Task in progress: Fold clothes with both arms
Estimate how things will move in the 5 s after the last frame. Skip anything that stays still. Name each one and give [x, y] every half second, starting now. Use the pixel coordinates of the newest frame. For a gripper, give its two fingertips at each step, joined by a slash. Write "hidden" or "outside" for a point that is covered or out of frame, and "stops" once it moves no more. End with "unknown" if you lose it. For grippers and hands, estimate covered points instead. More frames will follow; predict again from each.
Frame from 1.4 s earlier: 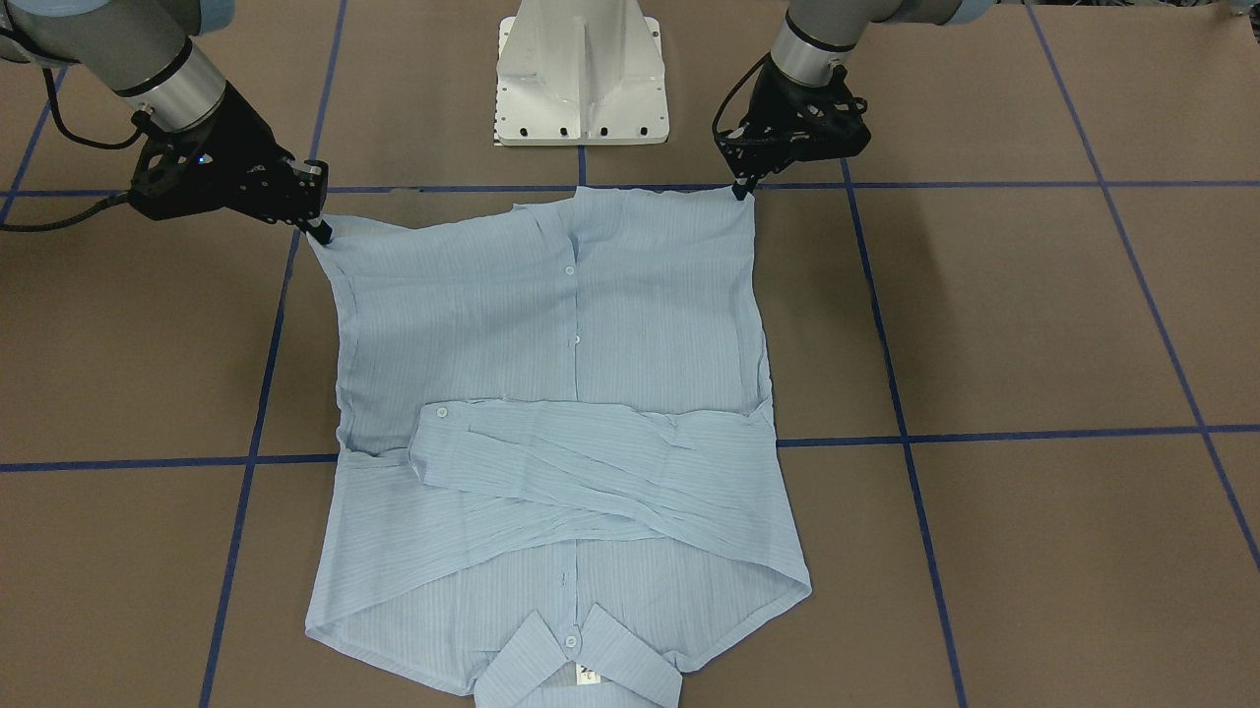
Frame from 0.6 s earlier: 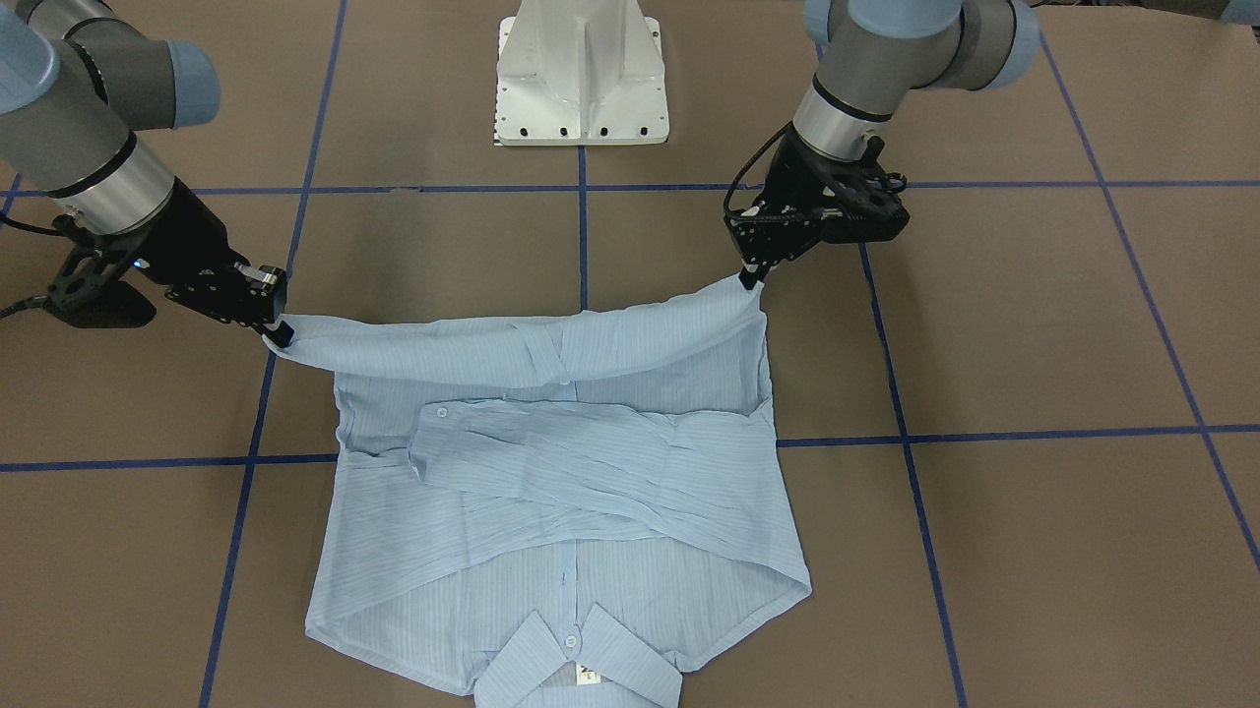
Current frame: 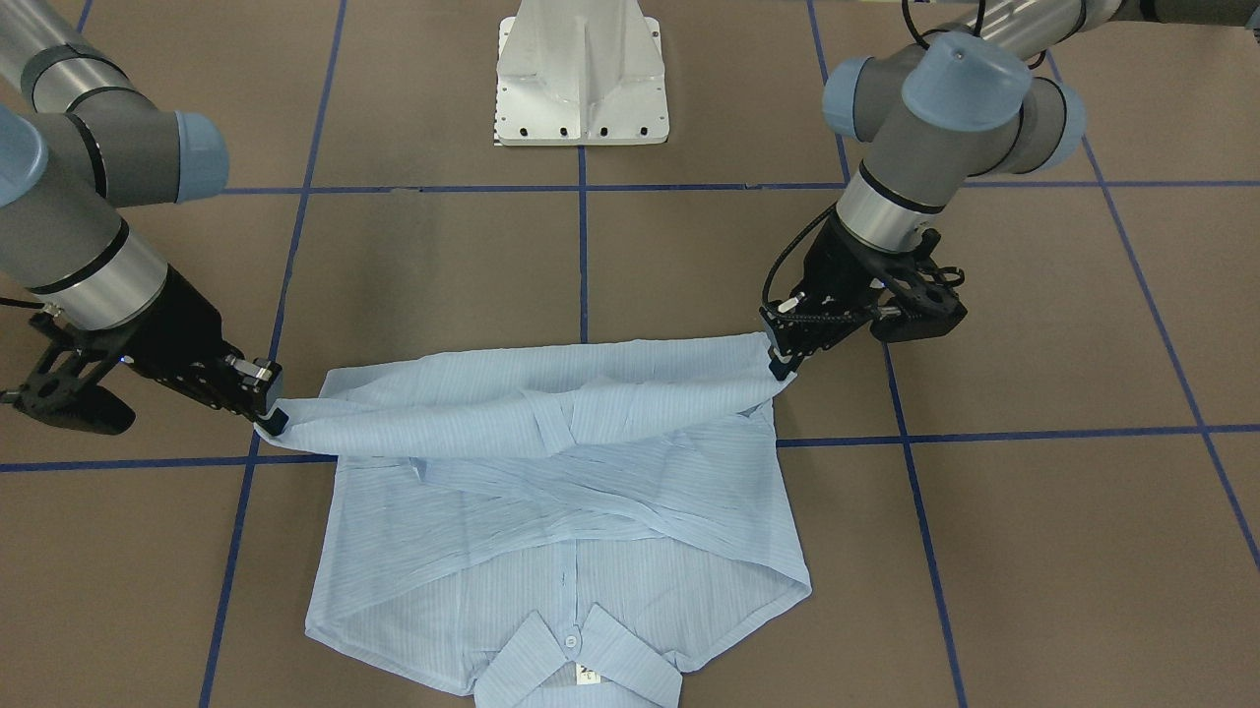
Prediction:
robot's left gripper: [778, 376]/[777, 376] [776, 442]/[775, 442] [787, 491]/[786, 491] [779, 522]/[778, 523] [785, 537]/[784, 537] [794, 545]/[793, 545] [796, 546]/[783, 550] [826, 532]/[766, 553] [832, 522]/[771, 541] [831, 515]/[770, 534] [834, 513]/[773, 532]
robot's right gripper: [281, 425]/[281, 425] [283, 493]/[283, 493] [300, 541]/[300, 541] [310, 574]/[310, 574] [298, 583]/[298, 583] [292, 587]/[292, 587] [299, 586]/[297, 586] [325, 579]/[278, 570] [361, 497]/[291, 492] [360, 426]/[293, 425] [371, 419]/[310, 419]

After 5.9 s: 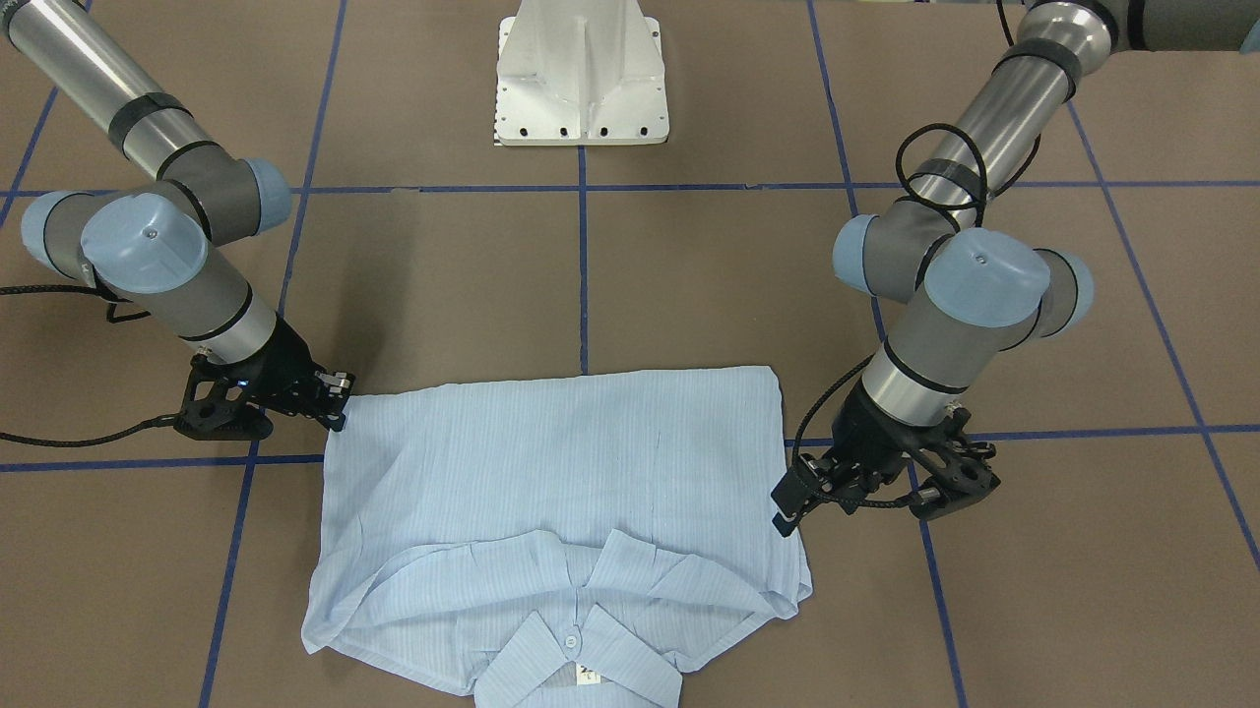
light blue collared shirt: [559, 523] [532, 505] [500, 446] [465, 362] [430, 277] [423, 262] [423, 262] [423, 262] [426, 266] [431, 271] [435, 277]
robot's left gripper: [840, 511]/[781, 530] [841, 508]/[781, 527] [853, 484]/[795, 499] [871, 459]/[815, 472] [867, 436]/[813, 446] [784, 378]/[730, 383] [684, 290]/[632, 300] [650, 290]/[602, 302] [646, 290]/[603, 301] [627, 292]/[611, 296] [632, 311]/[632, 311]
robot's right gripper: [344, 425]/[335, 425] [335, 392]/[335, 392] [301, 248]/[301, 248] [357, 91]/[356, 91] [387, 35]/[375, 42] [412, 85]/[359, 113] [382, 139]/[322, 167] [371, 148]/[310, 176] [369, 150]/[308, 177] [365, 154]/[304, 180] [360, 160]/[298, 186]

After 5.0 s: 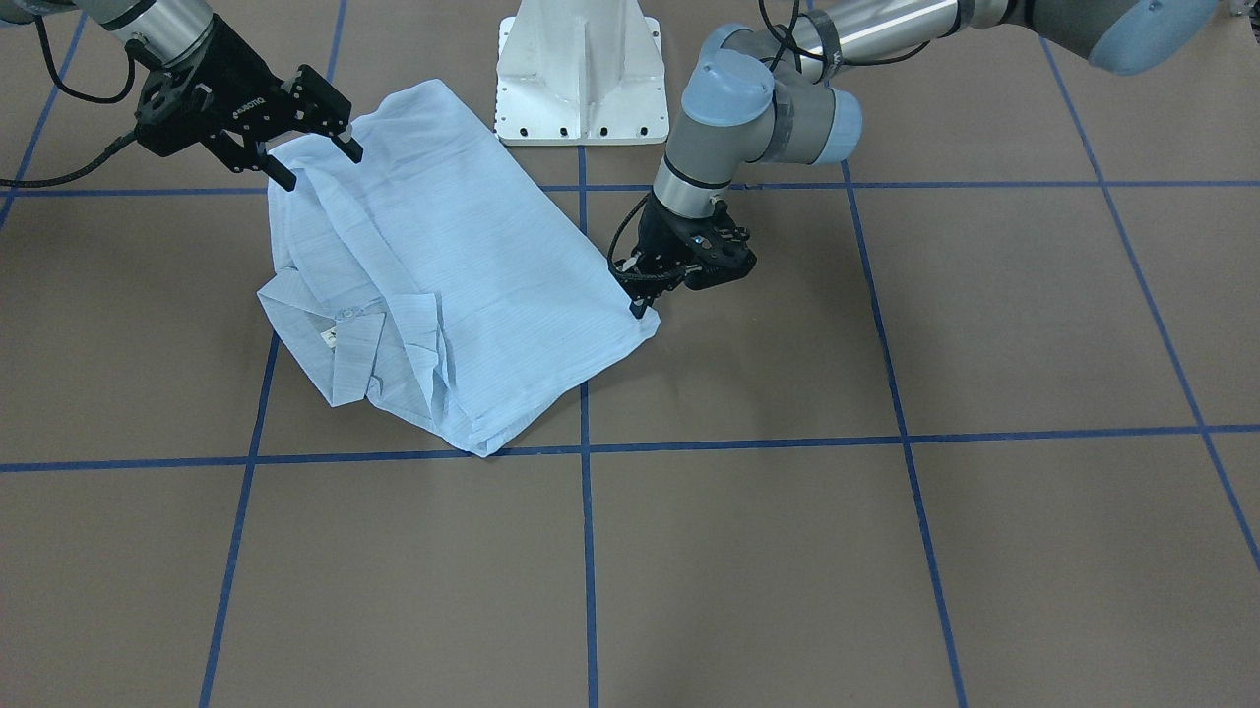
light blue collared shirt: [435, 277] [492, 332] [550, 387] [566, 406] stops
robot's left gripper: [634, 313]/[634, 313] [708, 407]/[708, 407] [706, 541]/[705, 541] [710, 585]/[697, 588] [798, 579]/[742, 594] [844, 500]/[781, 508] [844, 482]/[781, 488] [833, 476]/[771, 482] [821, 469]/[758, 474] [794, 442]/[733, 446] [722, 303]/[668, 303]
robot's right gripper: [360, 161]/[298, 186] [363, 175]/[300, 200] [365, 183]/[302, 208] [374, 193]/[311, 217] [444, 221]/[377, 240] [525, 251]/[455, 265] [545, 283]/[480, 297] [525, 292]/[462, 307] [440, 312]/[373, 328] [410, 291]/[340, 311] [442, 244]/[371, 267]

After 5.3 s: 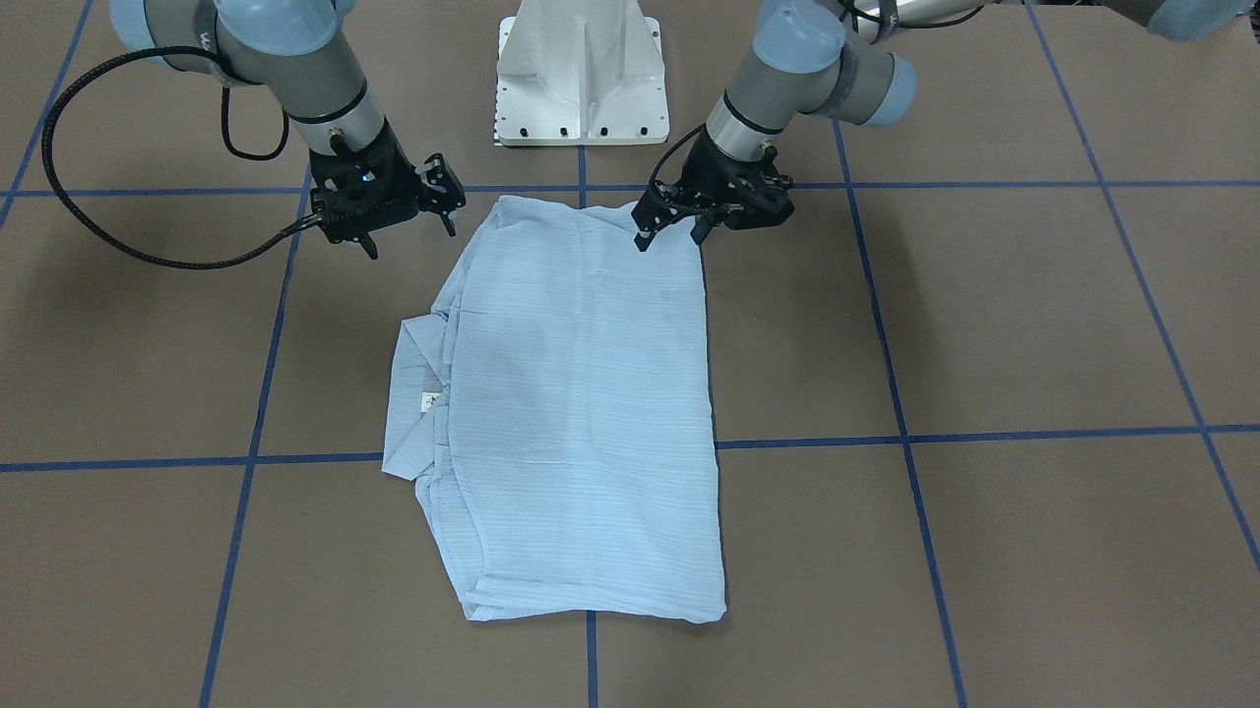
robot's left gripper: [691, 244]/[640, 250] [690, 219]/[642, 228] [701, 218]/[655, 229] [699, 217]/[657, 227] [692, 212]/[655, 221] [685, 211]/[654, 219] [684, 211]/[652, 218] [686, 212]/[655, 220] [680, 214]/[660, 219] [663, 206]/[662, 206] [660, 201]/[660, 201]

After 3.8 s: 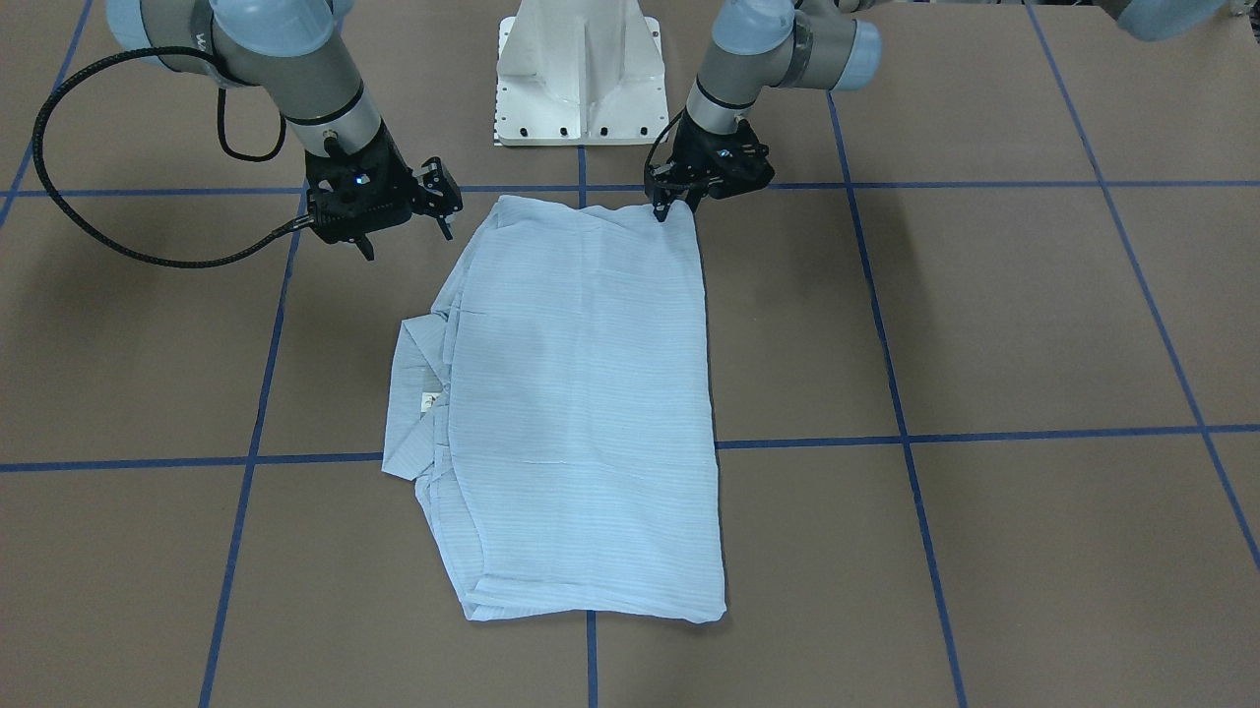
robot's left gripper: [685, 213]/[657, 220] [669, 211]/[664, 212] [661, 202]/[661, 202] stops
robot's right gripper: [447, 237]/[376, 256] [446, 237]/[375, 256] [450, 235]/[378, 252] [494, 216]/[427, 221] [524, 212]/[467, 197] [536, 221]/[487, 194] [537, 218]/[489, 190] [537, 223]/[490, 196] stops

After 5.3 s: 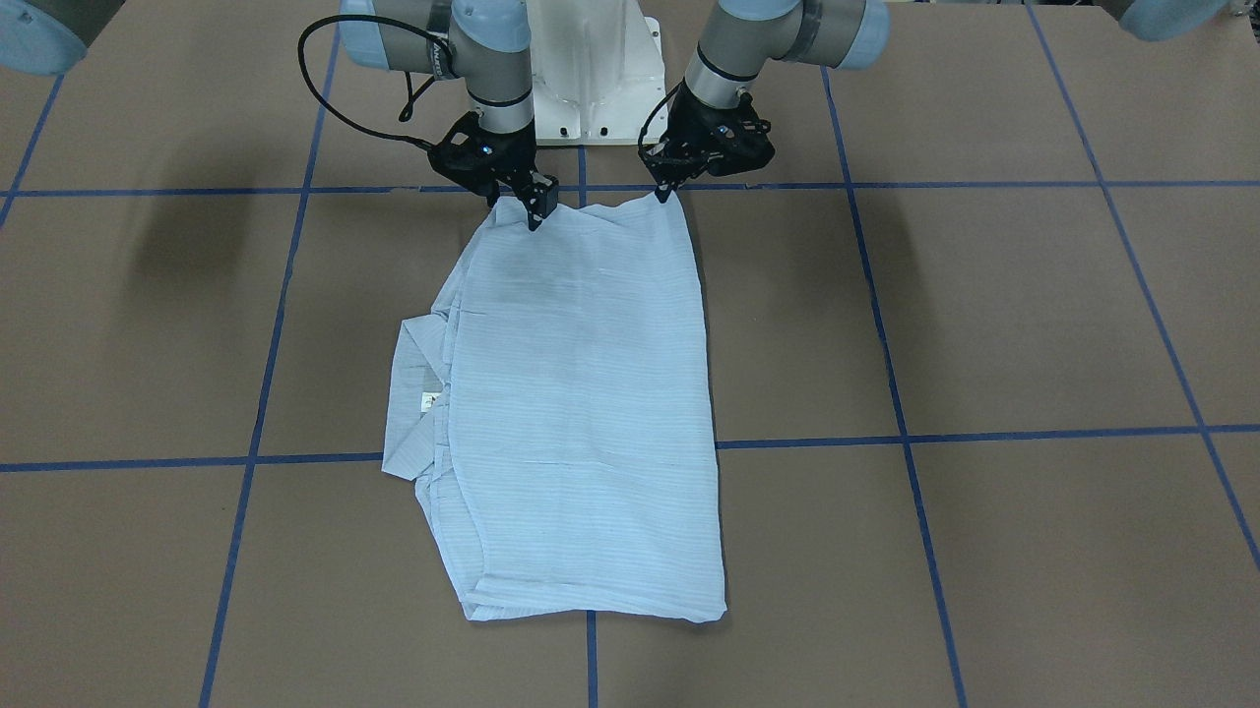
light blue collared shirt: [569, 413] [569, 413] [569, 413] [569, 412] [569, 410] [569, 407] [571, 389] [575, 351] [579, 313] [581, 315] [582, 335]
robot's left gripper: [660, 201]/[660, 201] [660, 202]/[660, 202] [661, 203]/[660, 203] [661, 203]/[661, 203] [661, 203]/[660, 203] [651, 195]/[651, 195] [643, 152]/[642, 152] [641, 83]/[641, 83] [651, 66]/[651, 66] [679, 148]/[679, 148] [698, 229]/[697, 230]
robot's right gripper: [536, 227]/[495, 205] [534, 227]/[498, 207] [533, 227]/[500, 209] [528, 224]/[507, 213] [521, 219]/[520, 218] [529, 200]/[528, 200] [523, 176]/[522, 176] [521, 116]/[520, 116] [513, 113]/[512, 113] [514, 175]/[513, 175] [518, 244]/[516, 244]

